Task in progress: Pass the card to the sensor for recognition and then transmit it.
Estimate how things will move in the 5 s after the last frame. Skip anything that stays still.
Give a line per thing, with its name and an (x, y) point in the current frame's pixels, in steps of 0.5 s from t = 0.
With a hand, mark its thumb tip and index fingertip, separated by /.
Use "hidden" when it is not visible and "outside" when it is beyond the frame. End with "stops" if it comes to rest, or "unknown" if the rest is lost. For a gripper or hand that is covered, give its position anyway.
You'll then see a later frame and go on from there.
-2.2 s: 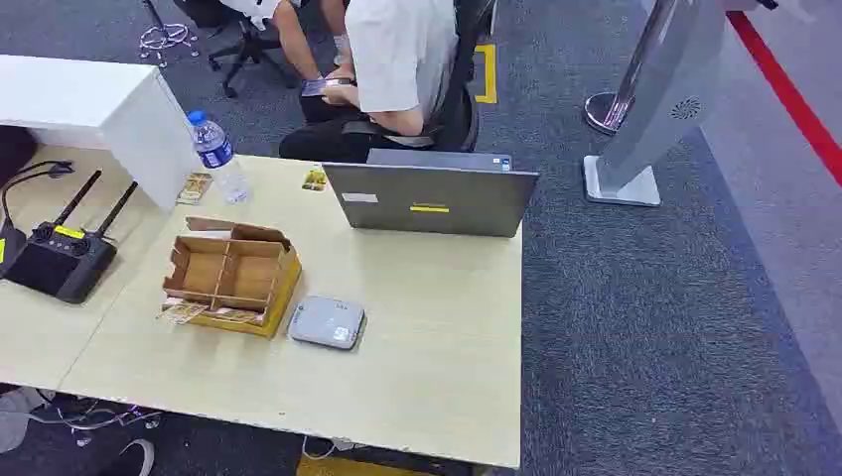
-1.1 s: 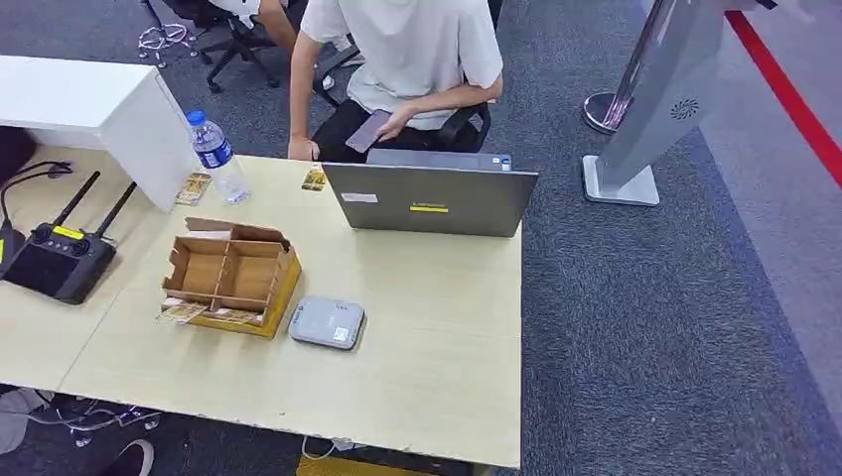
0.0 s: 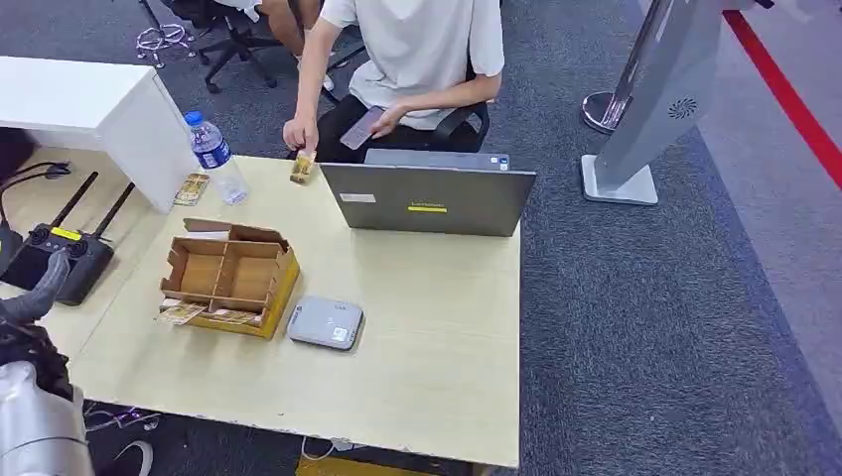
yellow printed card: (303, 166) (237, 130) (216, 96) (233, 41) (262, 55) (281, 76) (281, 240) (290, 346) hidden hidden hidden
smartphone: (363, 128) (362, 130) (361, 130) (360, 130) (360, 129) (348, 128) (313, 123) (311, 135) hidden hidden hidden
robot hand: (62, 252)/(3, 224) (153, 193)/(64, 134) (198, 122)/(149, 68) (237, 45)/(232, 18) (263, 61)/(266, 36) (280, 84)/(287, 62) (280, 249)/(290, 230) (292, 352)/(303, 339) (306, 345)/(316, 333) (313, 333)/(322, 320) (309, 331)/(318, 318)
human hand on the left: (309, 154)/(295, 150) (238, 125)/(229, 133) (223, 90)/(228, 101) (237, 33)/(241, 47) (295, 95)/(284, 102) (324, 110)/(311, 120) (376, 75)/(379, 84) (408, 77)/(414, 82) (414, 69)/(423, 76) (431, 46)/(443, 53) (437, 30)/(450, 35)
human hand on the right: (372, 126)/(374, 137) (370, 130)/(372, 139) (370, 130)/(372, 139) (370, 130)/(371, 139) (369, 129)/(370, 138) (357, 131)/(355, 139) (316, 128)/(314, 133) (307, 140)/(311, 147) (324, 154)/(332, 161) (344, 155)/(352, 162) (369, 146)/(373, 156)

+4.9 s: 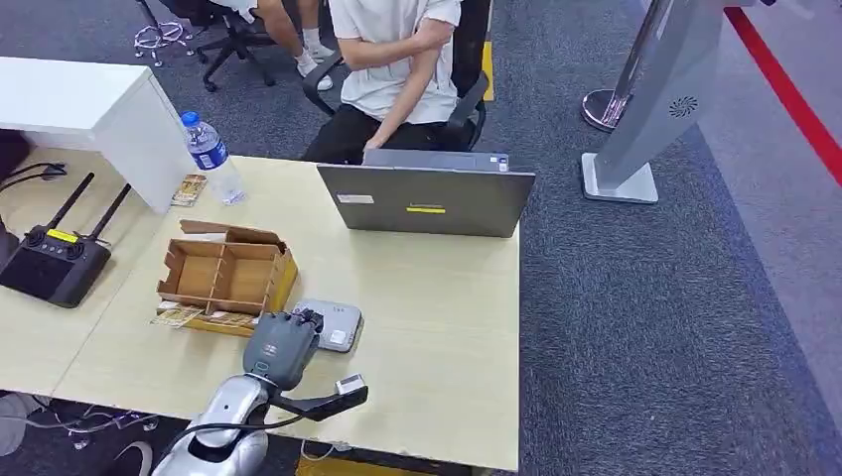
yellow printed card: hidden hidden hidden hidden (217, 85) hidden (309, 184) stops
robot hand: (311, 333)/(320, 320) (303, 323)/(311, 310) (277, 208)/(279, 191) (229, 86)/(226, 48) (222, 99)/(218, 23) (245, 175)/(255, 95) (260, 278)/(293, 224) (261, 324)/(295, 279) (253, 331)/(286, 285) (245, 339)/(276, 291) (247, 364)/(276, 308)
human hand on the left: (438, 25)/(451, 30) (433, 49)/(443, 54) (347, 89)/(353, 110) (229, 82)/(229, 117) (242, 110)/(236, 133) (294, 171)/(276, 186) (315, 171)/(293, 188) (325, 159)/(302, 178) (334, 151)/(319, 166) (343, 143)/(337, 154) (347, 145)/(340, 156)
human hand on the right: (367, 146)/(371, 156) (375, 147)/(380, 156) stops

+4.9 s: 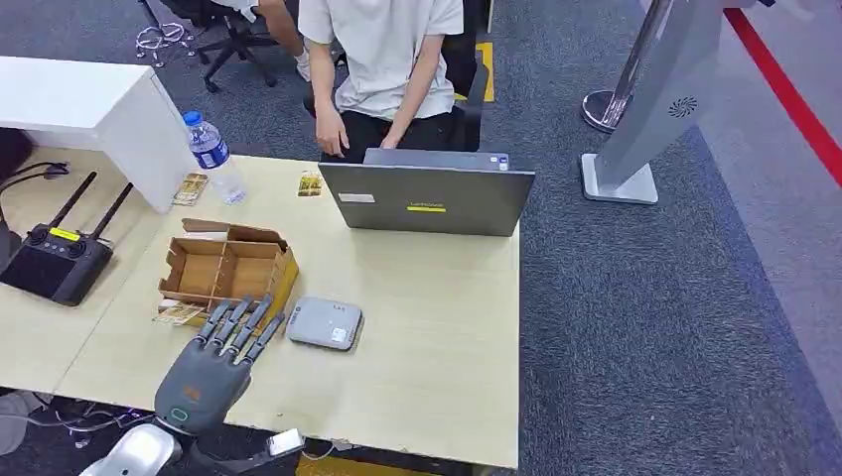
yellow printed card: (233, 316) (233, 316) (233, 316) (233, 316) (233, 316) (233, 316) (230, 318) (217, 285) (188, 209) (200, 118) (228, 147)
smartphone: hidden hidden hidden hidden hidden (339, 149) (320, 142) (332, 147) (342, 150) stops
robot hand: (250, 368)/(282, 316) (234, 347)/(251, 279) (229, 339)/(241, 270) (233, 340)/(246, 271) (232, 339)/(245, 270) (232, 325)/(230, 298) (229, 325)/(232, 305) (207, 298)/(207, 283) (184, 210)/(182, 198) (181, 118)/(176, 99) (164, 131)/(153, 88)
human hand on the left: (347, 146)/(341, 156) (345, 142)/(338, 154) (345, 141)/(338, 154) (345, 140)/(339, 153) (346, 141)/(339, 154) (334, 135)/(328, 149) (324, 128)/(311, 133) (334, 130)/(324, 145) (346, 136)/(337, 156) stops
human hand on the right: (382, 146)/(387, 158) (379, 145)/(384, 156) (378, 145)/(383, 156) (376, 145)/(381, 156) (374, 145)/(379, 156) (335, 135)/(351, 151) (326, 126)/(328, 158) (307, 131)/(298, 167) (280, 122)/(256, 160) (225, 95)/(195, 130) (230, 134)/(226, 157)

